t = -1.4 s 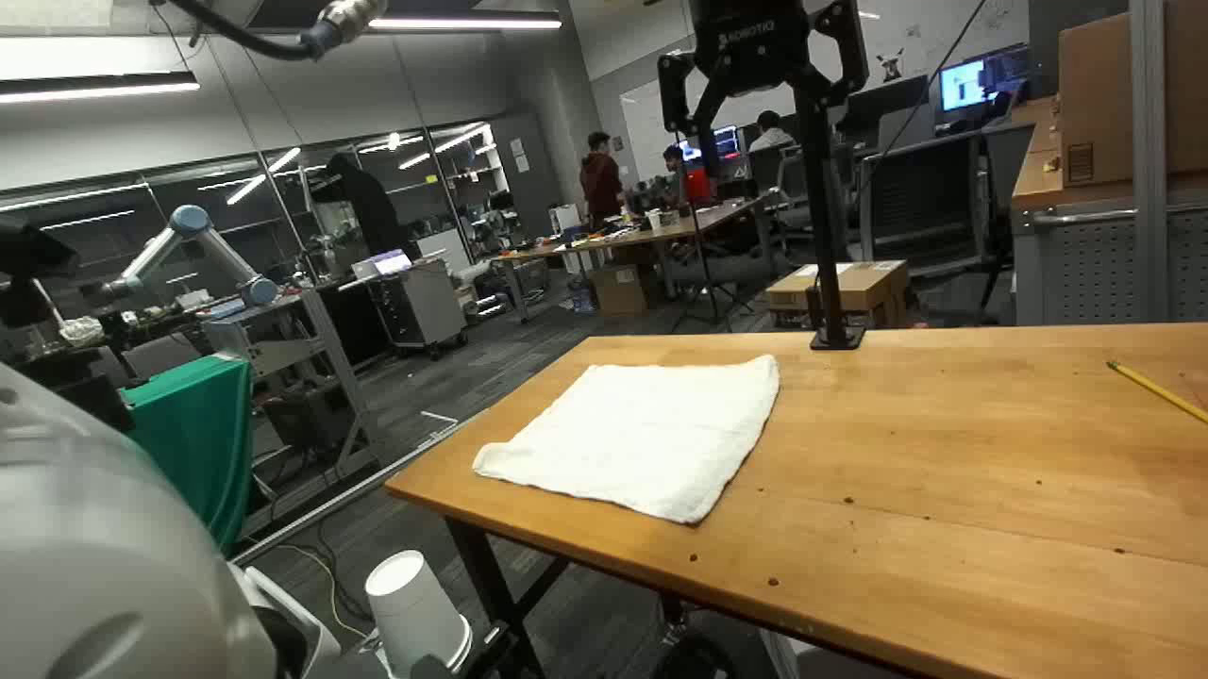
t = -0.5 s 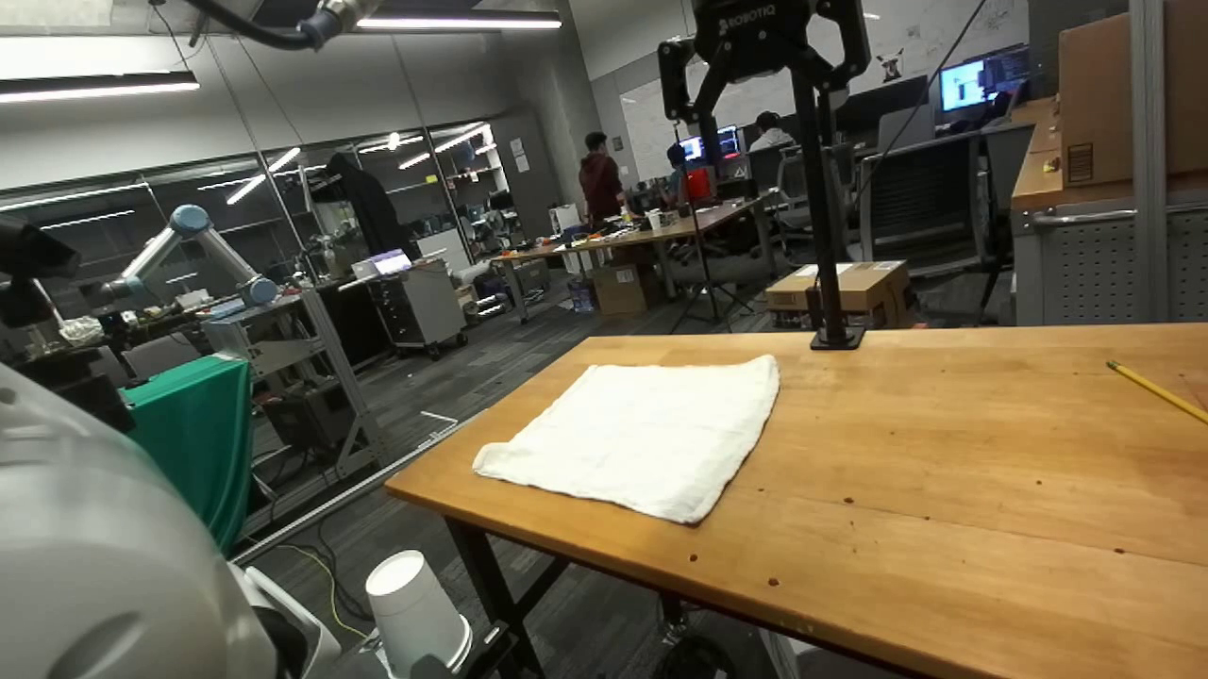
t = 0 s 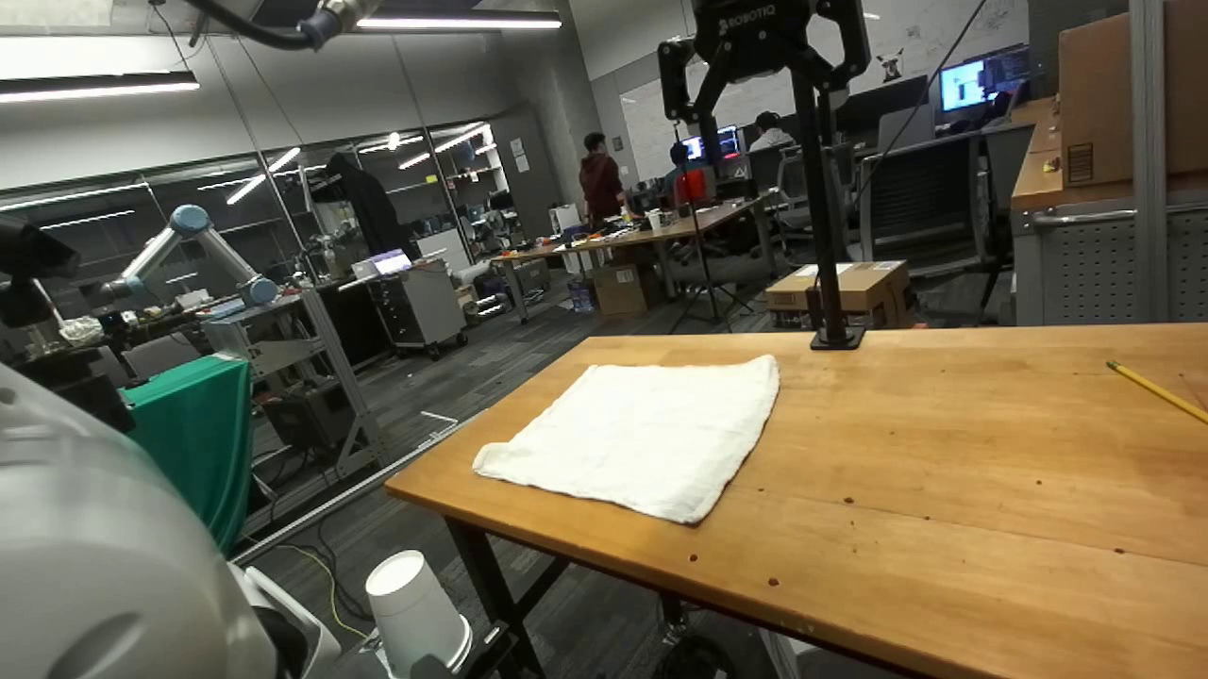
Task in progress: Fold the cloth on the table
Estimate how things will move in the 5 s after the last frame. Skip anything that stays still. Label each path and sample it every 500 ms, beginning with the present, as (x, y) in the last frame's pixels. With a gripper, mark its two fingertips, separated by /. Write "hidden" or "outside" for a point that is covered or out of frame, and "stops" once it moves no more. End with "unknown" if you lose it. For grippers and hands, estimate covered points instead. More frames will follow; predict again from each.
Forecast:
gripper: (830, 142)/(724, 163) (830, 142)/(724, 163) (830, 142)/(724, 163) (830, 142)/(724, 163) (827, 150)/(722, 170) (778, 204)/(691, 219) (785, 275)/(701, 290) (786, 332)/(699, 350) (706, 360)/(630, 380) (704, 378)/(631, 397) (726, 435)/(650, 443)

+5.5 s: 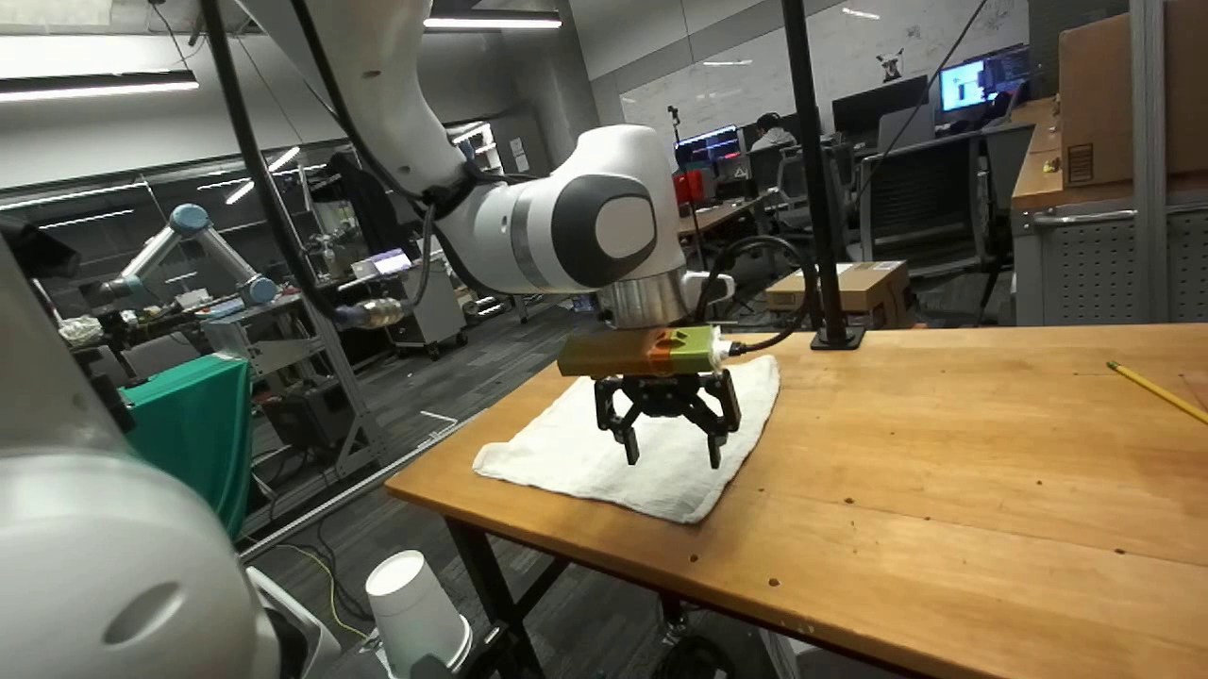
white cloth: (642, 434) (642, 434) (642, 434) (642, 434) (642, 434) (641, 431) (638, 428) (633, 422) (629, 415) (624, 406) (620, 394)
gripper: (714, 463)/(638, 462) (709, 477)/(632, 473) (708, 485)/(631, 481) (709, 510)/(634, 503) (711, 521)/(638, 515) (704, 507)/(667, 505) (692, 494)/(687, 494) (690, 456)/(684, 457) (654, 396)/(648, 398) (622, 358)/(617, 360) (598, 336)/(594, 338)

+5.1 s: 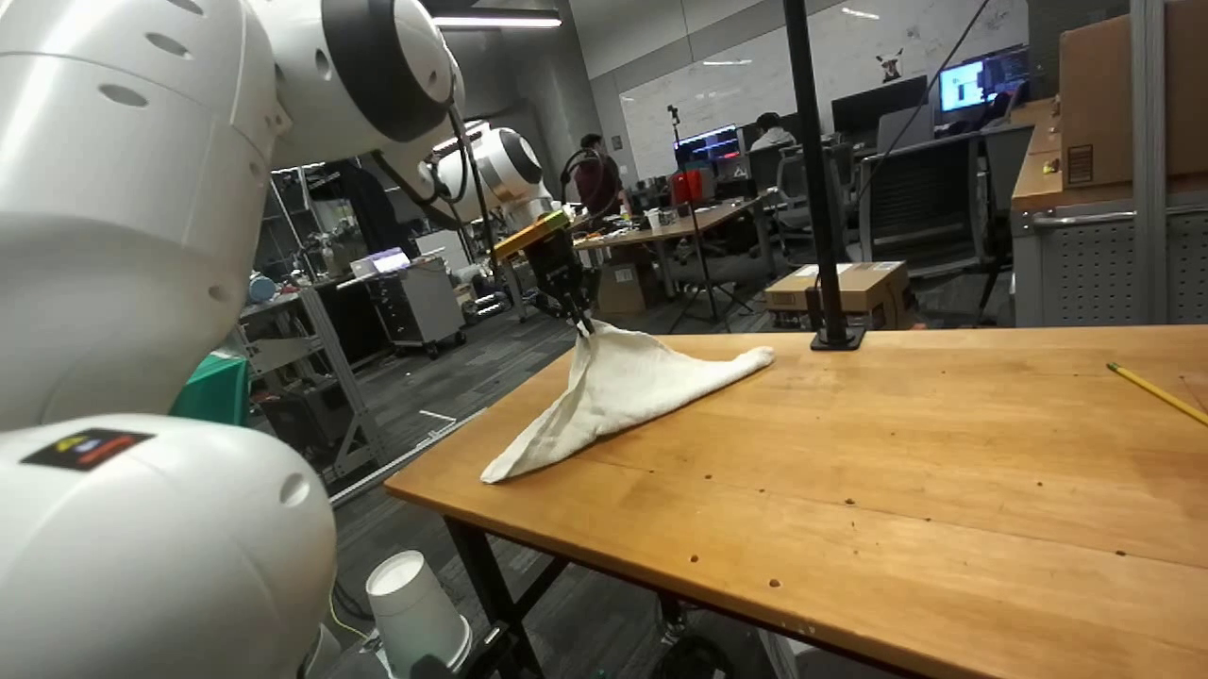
gripper: (592, 333)/(588, 334) (577, 339)/(573, 341) (561, 351)/(557, 353) (572, 337)/(549, 351) (577, 313)/(539, 337) (576, 299)/(537, 320) (573, 292)/(534, 311) (568, 288)/(531, 306) (586, 281)/(550, 296) (633, 275)/(596, 285) (704, 268)/(663, 276)

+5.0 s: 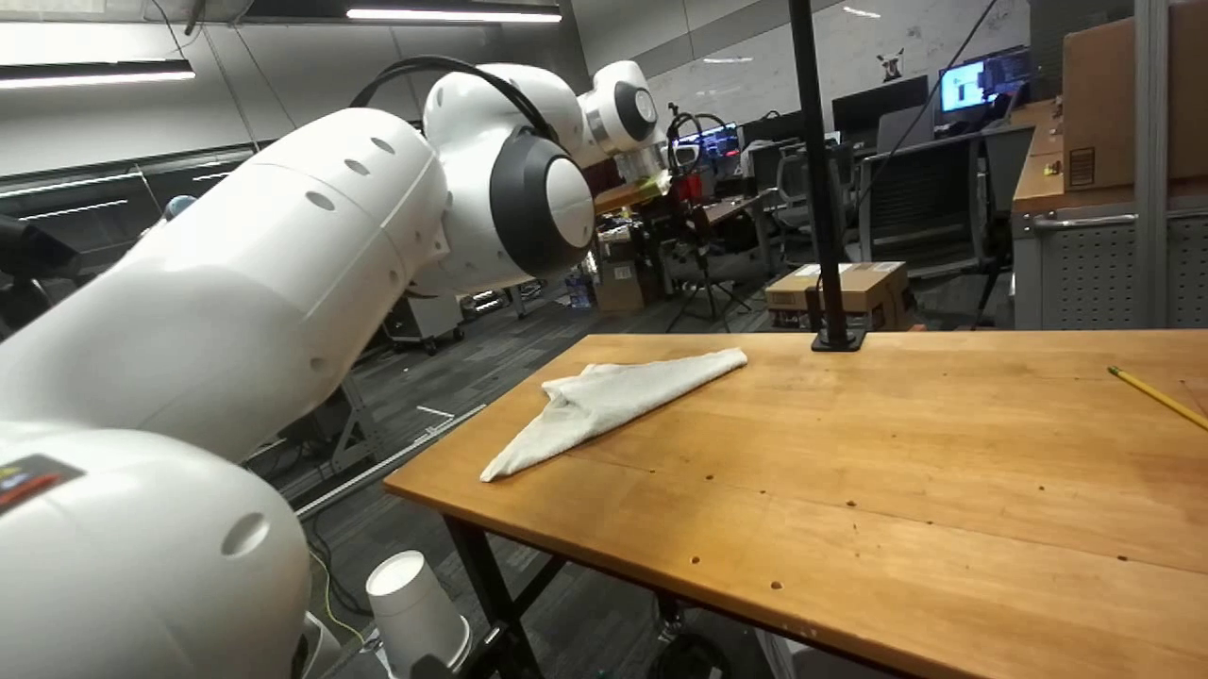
gripper: (704, 268)/(663, 276) (790, 270)/(740, 277) (831, 282)/(775, 285) (783, 264)/(730, 273) (740, 251)/(692, 261) (766, 284)/(716, 292) (766, 308)/(717, 314) (757, 333)/(709, 336) (754, 355)/(705, 357) (752, 368)/(704, 369) (745, 375)/(697, 376)

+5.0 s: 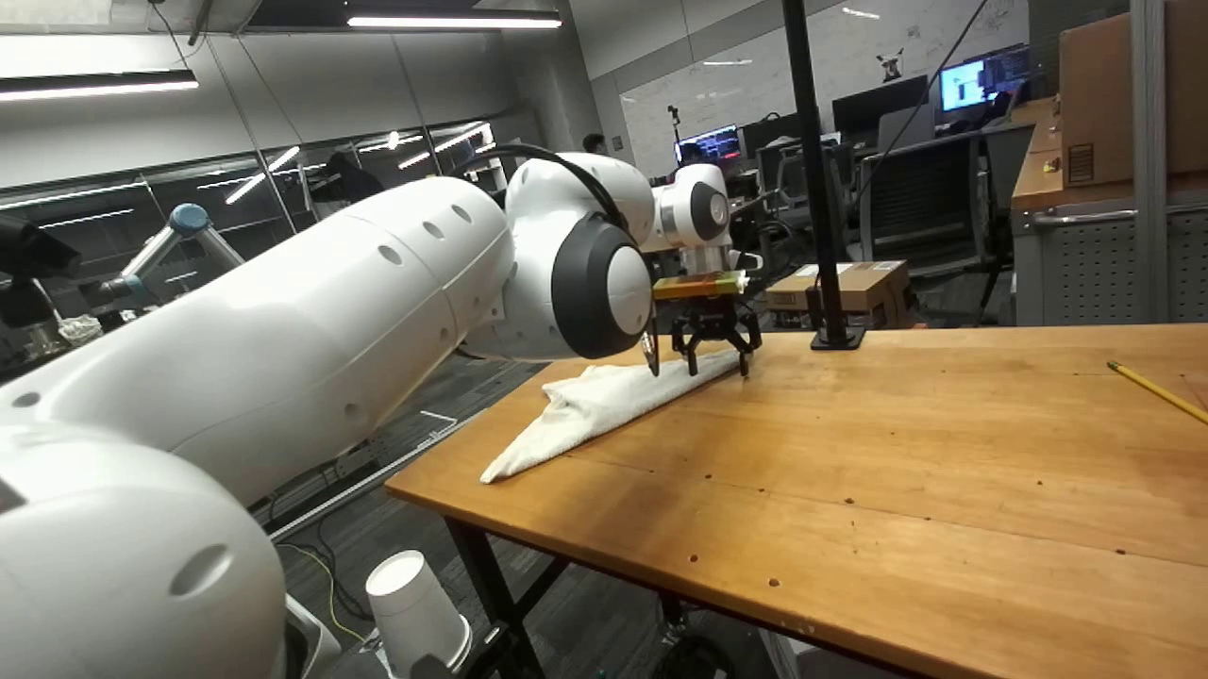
white cloth: (608, 402) (610, 400) (613, 399) (618, 395) (635, 382) (656, 365) (666, 354) (668, 356) (665, 360) stops
gripper: (745, 375)/(697, 376) (727, 377)/(706, 377) (711, 368)/(710, 368) (705, 333)/(703, 333) (697, 299)/(695, 300) (685, 268)/(684, 268) (685, 258)/(683, 259) (681, 267)/(680, 267) (665, 305)/(663, 305) (659, 313)/(658, 313) (643, 319)/(641, 319)

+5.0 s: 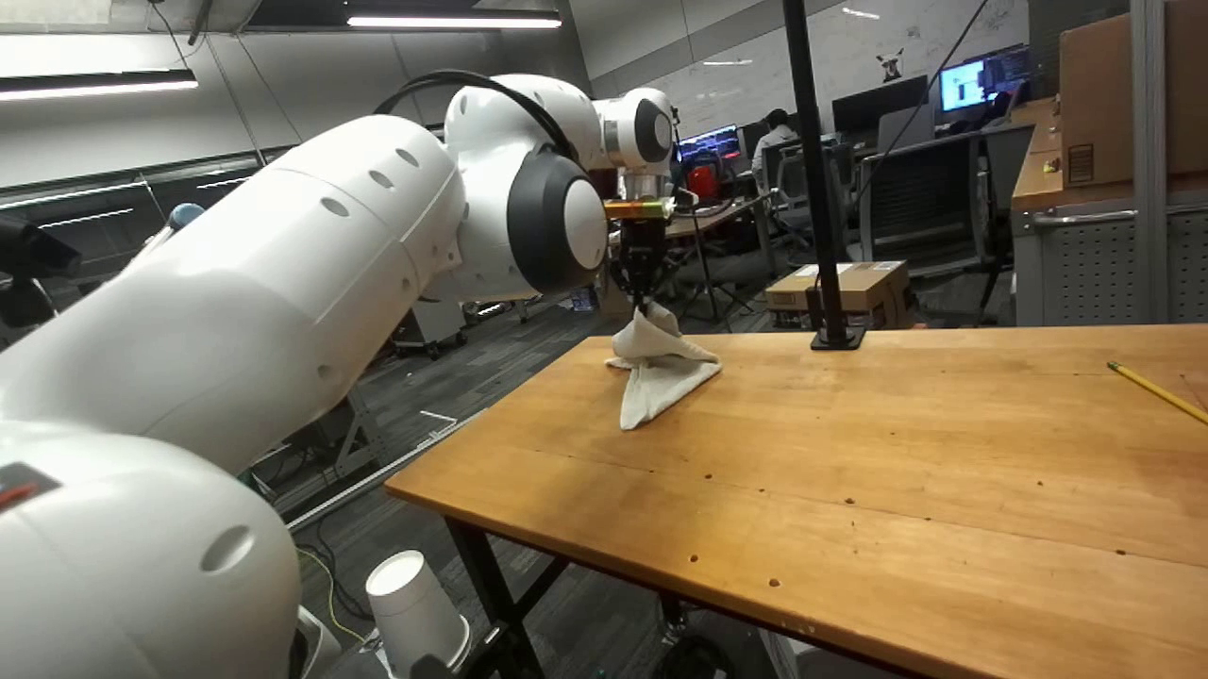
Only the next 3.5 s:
gripper: (643, 319)/(641, 319) (647, 328)/(645, 328) (659, 345)/(658, 345) (673, 362)/(671, 362) (693, 384)/(683, 381) (721, 405)/(684, 392) stops

